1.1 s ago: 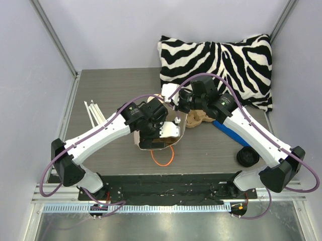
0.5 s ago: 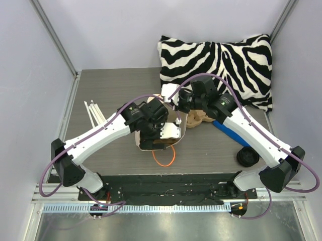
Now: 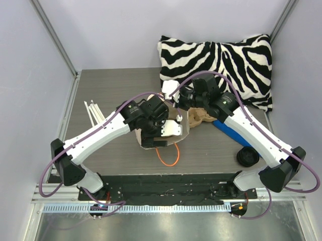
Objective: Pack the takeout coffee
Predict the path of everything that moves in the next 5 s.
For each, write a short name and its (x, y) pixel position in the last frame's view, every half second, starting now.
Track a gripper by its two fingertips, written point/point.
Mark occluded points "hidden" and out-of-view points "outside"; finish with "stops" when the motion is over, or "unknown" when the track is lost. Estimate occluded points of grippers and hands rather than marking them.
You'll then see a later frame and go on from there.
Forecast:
paper bag with orange handles: (162, 123) (160, 124) (159, 120) (158, 116) stops
robot's left gripper: (154, 126)/(153, 145) (154, 128)/(153, 146) (160, 122)/(157, 140) (166, 107)/(167, 126) (164, 100)/(166, 121) (139, 77)/(154, 92) (86, 86)/(102, 83) (78, 115)/(85, 112) (85, 117)/(91, 114) (88, 117)/(92, 115) (87, 118)/(87, 118)
robot's right gripper: (169, 101)/(169, 100) (169, 104)/(169, 104) (172, 104)/(172, 104) (172, 105)/(172, 105) (171, 102)/(171, 101) (168, 104)/(170, 94) (164, 97)/(170, 79) (166, 92)/(175, 75) (173, 87)/(185, 71) (175, 74)/(190, 58) (169, 70)/(184, 56)

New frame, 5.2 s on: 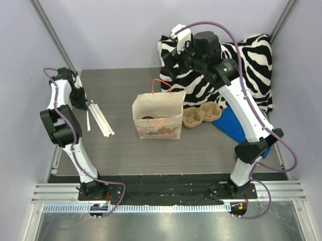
white wrapped straw: (88, 114) (120, 75) (136, 65) (139, 62) (141, 62) (148, 72) (156, 93) (159, 107) (159, 111) (154, 116) (152, 116)
robot's left gripper: (88, 109)/(88, 109) (123, 74)/(123, 74) (138, 65)/(138, 65) (140, 61)/(140, 61) (136, 59)/(146, 63) (104, 69)/(122, 70) (88, 81)/(106, 76) (88, 81)/(106, 77) (89, 82)/(107, 78) (92, 84)/(109, 80) (93, 81)/(111, 78)
robot's right gripper: (165, 69)/(180, 55) (150, 55)/(163, 43) (144, 39)/(151, 32) (136, 43)/(142, 39) (137, 42)/(137, 42) (143, 52)/(143, 52) (148, 86)/(148, 85) (152, 100)/(152, 99) (152, 106)/(152, 106) (151, 109)/(152, 102) (146, 92)/(150, 79)

